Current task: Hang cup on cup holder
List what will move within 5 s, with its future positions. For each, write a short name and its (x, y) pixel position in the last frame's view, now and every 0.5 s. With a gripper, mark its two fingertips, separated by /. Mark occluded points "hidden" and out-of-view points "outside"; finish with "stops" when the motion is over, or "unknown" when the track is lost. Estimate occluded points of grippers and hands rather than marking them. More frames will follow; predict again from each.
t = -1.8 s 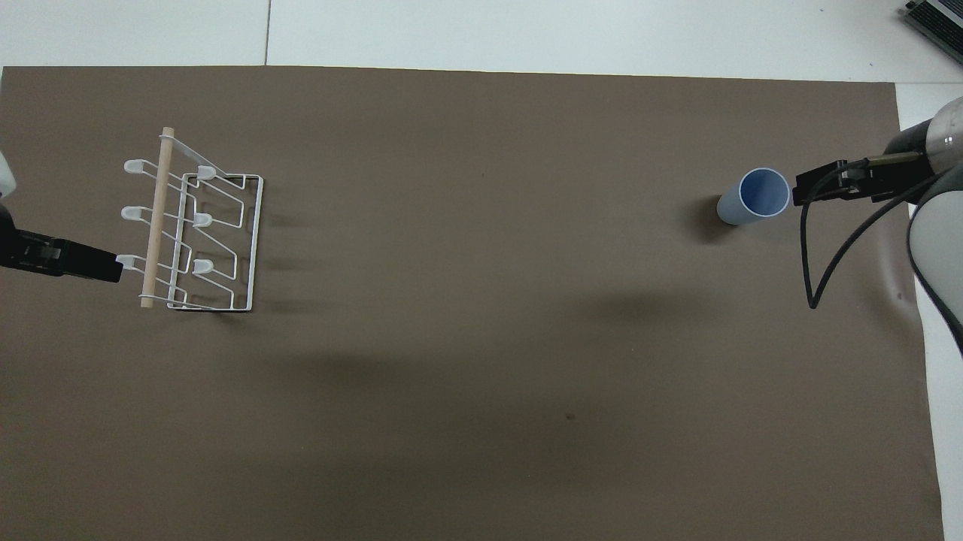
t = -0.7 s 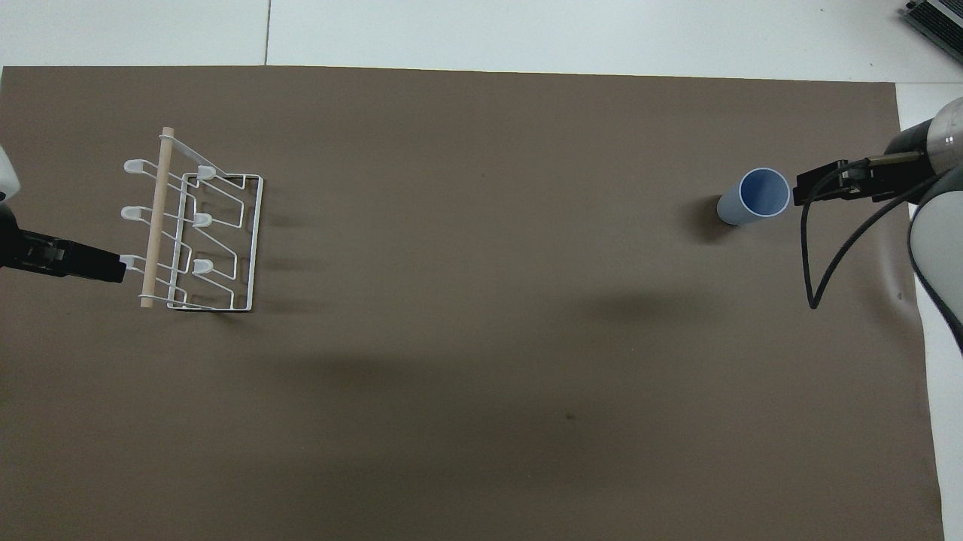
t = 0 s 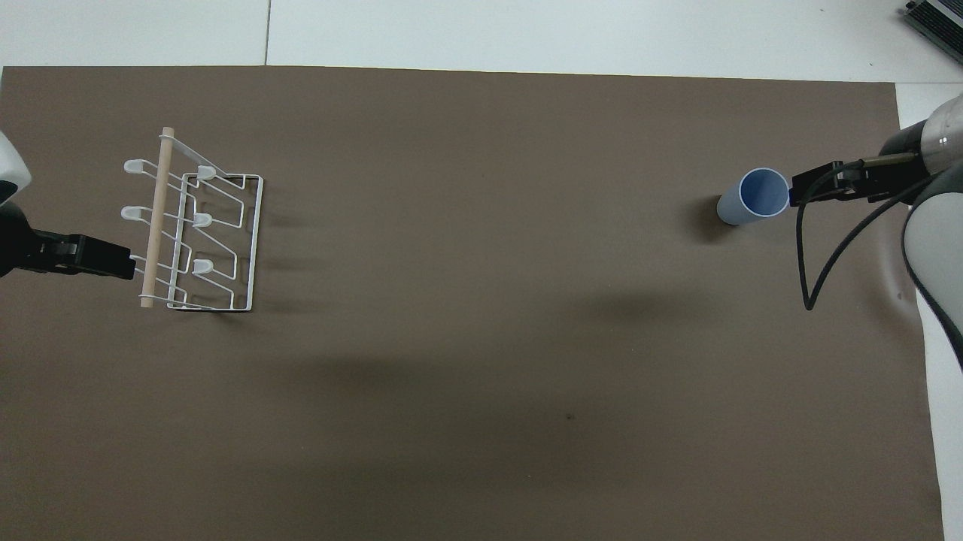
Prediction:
blue cup: (752, 197) (752, 197) (752, 197) (752, 197) (752, 197) (752, 197) (752, 197) (752, 197) (751, 201) (751, 195) (771, 176)
robot's right gripper: (859, 196)/(786, 200) (809, 212)/(743, 218) (772, 215)/(713, 221) (771, 202)/(712, 207) (762, 187)/(705, 192) (753, 195)/(698, 200) (754, 206)/(701, 209) (749, 206)/(707, 209) (729, 207)/(726, 207) (724, 196)/(721, 197) (738, 170)/(734, 171)

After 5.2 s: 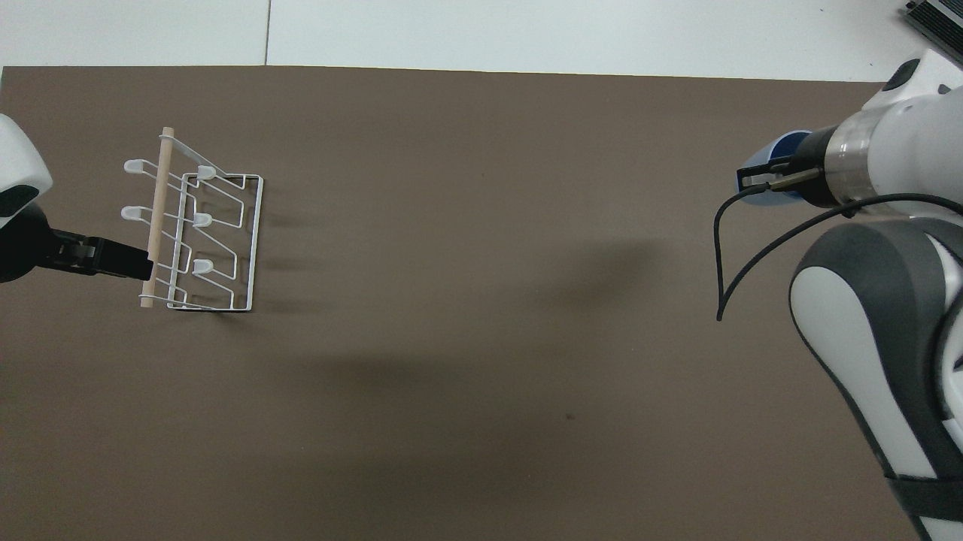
blue cup: (782, 168) (761, 192) (650, 218) (489, 247) (411, 269) (399, 274) (399, 274) (399, 276) (400, 281) (400, 283) (406, 289)
robot's left gripper: (143, 268)/(64, 258) (182, 274)/(127, 230) (244, 281)/(215, 211) (331, 313)/(319, 233) (357, 333)/(353, 250) (358, 330)/(354, 246) (374, 332)/(366, 246) (386, 336)/(375, 247) (389, 322)/(379, 252) (391, 325)/(381, 256) (399, 333)/(389, 264)
robot's right gripper: (752, 177)/(748, 178) (749, 197)/(744, 198) (624, 221)/(620, 222) (457, 250)/(453, 249) (376, 269)/(371, 268) (377, 268)/(372, 267) (377, 268)/(372, 267) (377, 270)/(372, 269) (377, 276)/(372, 275) (379, 276)/(372, 274) (416, 273)/(352, 256)

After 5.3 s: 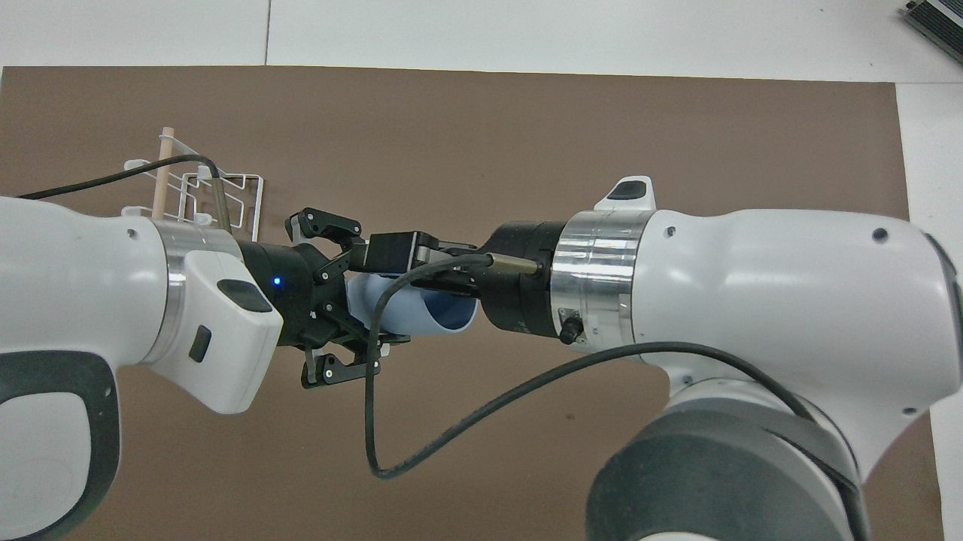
blue cup: (411, 295) (375, 296) (321, 293) (223, 271) (171, 224) (150, 162) (153, 148) hidden hidden hidden hidden
robot's left gripper: (398, 334)/(388, 266) (344, 333)/(333, 269) (242, 325)/(230, 262) (162, 294)/(152, 230) (157, 232)/(160, 170) (137, 172)/(144, 110) (152, 182)/(155, 123) (159, 194)/(159, 138) (142, 194)/(140, 139) (155, 189)/(155, 136) (161, 195)/(162, 128)
robot's right gripper: (426, 273)/(352, 253) (446, 256)/(371, 253) (547, 196)/(474, 240) (688, 193)/(613, 222) (773, 229)/(698, 239) (752, 253)/(682, 261) (768, 246)/(697, 252) (849, 249)/(767, 251) (838, 254)/(757, 254) stops

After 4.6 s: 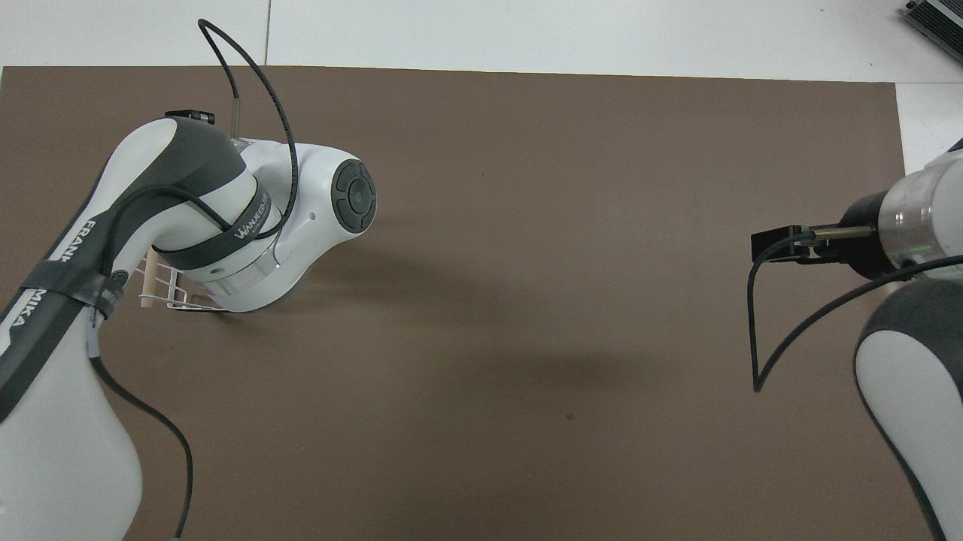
robot's left gripper: (157, 188)/(157, 135) (162, 195)/(163, 128) (159, 195)/(149, 125) (157, 244)/(118, 180) (191, 274)/(124, 237) (199, 267)/(126, 242) (192, 252)/(116, 229) (158, 241)/(78, 226) (141, 243)/(59, 234) (131, 263)/(48, 255) (131, 258)/(48, 250)

